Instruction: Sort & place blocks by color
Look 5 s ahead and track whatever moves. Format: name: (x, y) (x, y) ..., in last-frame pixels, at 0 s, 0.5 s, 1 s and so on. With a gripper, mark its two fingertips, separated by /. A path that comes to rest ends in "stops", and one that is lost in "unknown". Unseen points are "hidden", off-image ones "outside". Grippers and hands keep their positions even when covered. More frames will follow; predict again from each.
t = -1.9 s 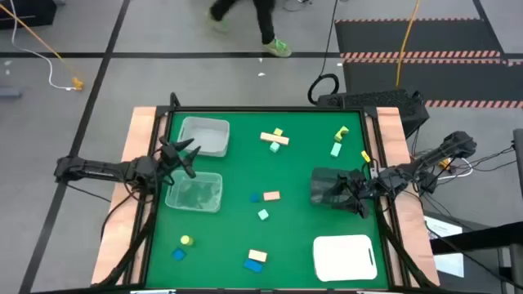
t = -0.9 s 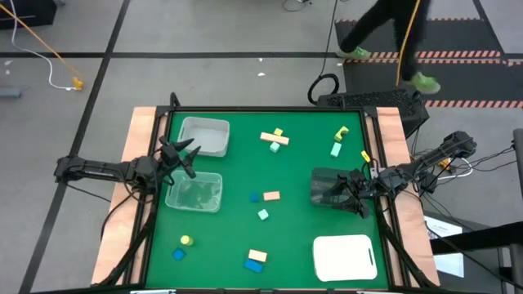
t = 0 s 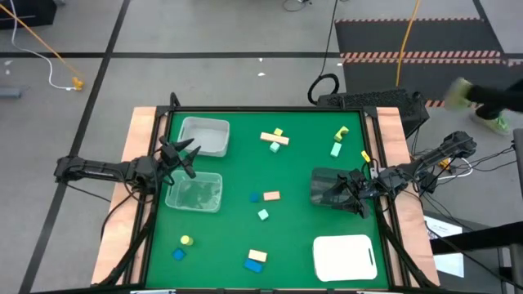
robot's right gripper: (330, 209)/(323, 198) (330, 208)/(324, 197) (335, 201)/(326, 191) (328, 168)/(329, 154) (321, 131)/(332, 124) (317, 116)/(331, 113) (325, 133)/(337, 137) (331, 127)/(342, 134) (335, 128)/(345, 136) (333, 130)/(341, 137) (343, 136)/(344, 137)

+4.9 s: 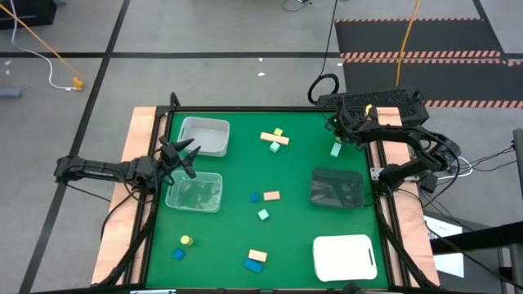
yellow arch block: (340, 134) (337, 128) (312, 112) (292, 141) (290, 155) (306, 165) (334, 177) (332, 177) (327, 184) stops
robot's left gripper: (195, 140)/(201, 147) (195, 140)/(201, 147) (195, 140)/(201, 147) (195, 140)/(201, 147) (195, 140)/(201, 147) (195, 140)/(201, 147) (195, 140)/(201, 147) (195, 140)/(201, 147) (195, 140)/(201, 147) (194, 139)/(201, 146) (188, 131)/(194, 136)
robot's right gripper: (342, 135)/(344, 137) (339, 131)/(340, 132) (309, 104)/(310, 104) (286, 141)/(287, 140) (280, 154)/(280, 152) (314, 171)/(314, 170) (336, 186)/(337, 184) (334, 184)/(336, 181) (331, 187)/(334, 181) (315, 183)/(318, 179) (299, 164)/(302, 160)

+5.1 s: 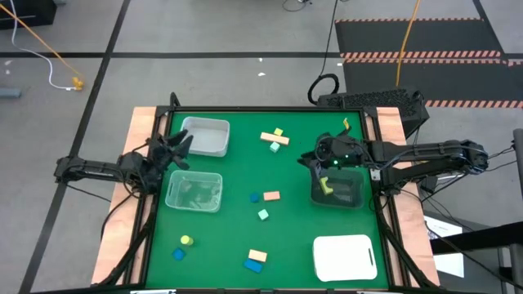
mint green cube: (275, 147) (275, 147) (275, 147) hidden hidden hidden (261, 131) (255, 129) (251, 132) stops
robot's left gripper: (189, 131)/(194, 137) (188, 130)/(191, 136) (185, 117)/(192, 124) (177, 107)/(183, 113) (180, 111)/(186, 117) (181, 112)/(187, 118) (187, 116)/(193, 122) (219, 124)/(225, 133) (240, 134)/(244, 145) (247, 132)/(251, 143) (254, 131)/(258, 142)
robot's right gripper: (298, 160)/(301, 156) (295, 140)/(300, 136) (282, 130)/(289, 124) (267, 140)/(274, 133) (270, 149)/(276, 141) (272, 148)/(276, 143) (260, 140)/(263, 136) (253, 114)/(254, 114) (249, 128)/(250, 128) (248, 133)/(248, 133) (248, 133)/(248, 133)

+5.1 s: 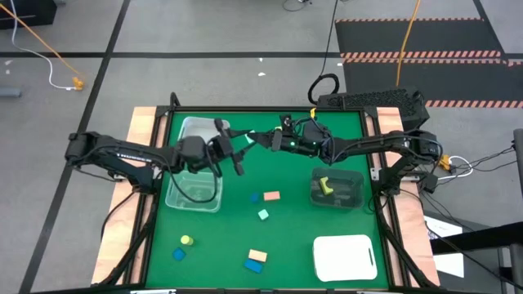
mint green cube: (250, 136) (248, 135) (229, 132) hidden hidden hidden hidden hidden hidden (200, 140) (200, 140)
long wooden block: hidden hidden (274, 140) (274, 140) (274, 140) (274, 140) (274, 140) (274, 140) (275, 137) (258, 121) (249, 119)
robot's left gripper: (253, 131)/(258, 142) (249, 130)/(253, 138) (228, 129)/(233, 135) (208, 135)/(213, 139) (200, 132)/(209, 138) (202, 135)/(212, 142) (203, 135)/(213, 141) (206, 133)/(215, 140) (209, 138)/(218, 144) (213, 130)/(221, 135) (224, 105)/(227, 111)
robot's right gripper: (248, 133)/(248, 133) (248, 133)/(250, 131) (272, 131)/(279, 127) (288, 132)/(297, 125) (274, 137)/(282, 128) (273, 145)/(279, 135) (274, 140)/(280, 131) (276, 143)/(280, 136) (282, 147)/(283, 146) (264, 133)/(265, 132) (253, 125)/(253, 124)

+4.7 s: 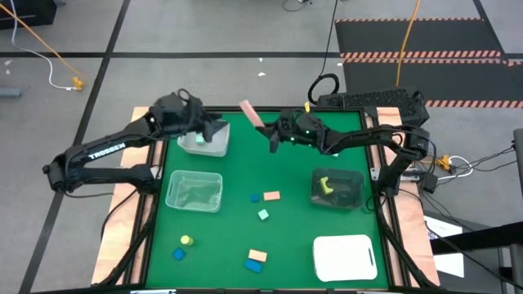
long wooden block: (252, 115) (247, 121) (242, 128) (239, 132) (239, 138) (234, 152) (222, 169) (211, 186) (203, 196) stops
robot's left gripper: (222, 116)/(228, 122) (225, 106)/(228, 113) (239, 120)/(238, 131) (240, 125)/(240, 129) (239, 123)/(239, 125) (231, 158)/(232, 159) (195, 182)/(197, 183) (193, 181)/(197, 183) (204, 183)/(209, 184) (226, 181)/(230, 183) (227, 182)/(230, 184)
robot's right gripper: (255, 127)/(256, 126) (252, 129)/(252, 128) (244, 137)/(245, 136) (243, 145)/(243, 142) (255, 152)/(257, 145) (282, 175)/(283, 167) (280, 179)/(281, 170) (269, 184)/(271, 176) (257, 197)/(258, 186) (255, 201)/(254, 189) (254, 201)/(254, 190)

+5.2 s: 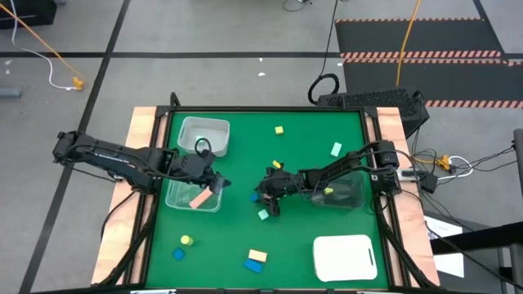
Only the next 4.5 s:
small blue cube: (254, 198) (254, 198) (254, 198) (255, 198) (259, 185) (280, 194) hidden hidden (324, 261) (324, 261)
robot's left gripper: (227, 181)/(230, 183) (228, 181)/(231, 183) (228, 181)/(231, 183) (228, 181)/(231, 183) (228, 179)/(231, 181) (233, 178)/(235, 180) (230, 194)/(232, 196) (209, 232)/(209, 236) (182, 244)/(184, 248) (181, 247)/(184, 251)
robot's right gripper: (254, 200)/(254, 191) (253, 200)/(253, 192) (254, 201)/(254, 193) (250, 202)/(251, 197) (252, 189)/(252, 184) (273, 188)/(273, 184) (319, 240)/(320, 236) (335, 260)/(338, 256) (338, 265)/(345, 256) (336, 268)/(343, 259)

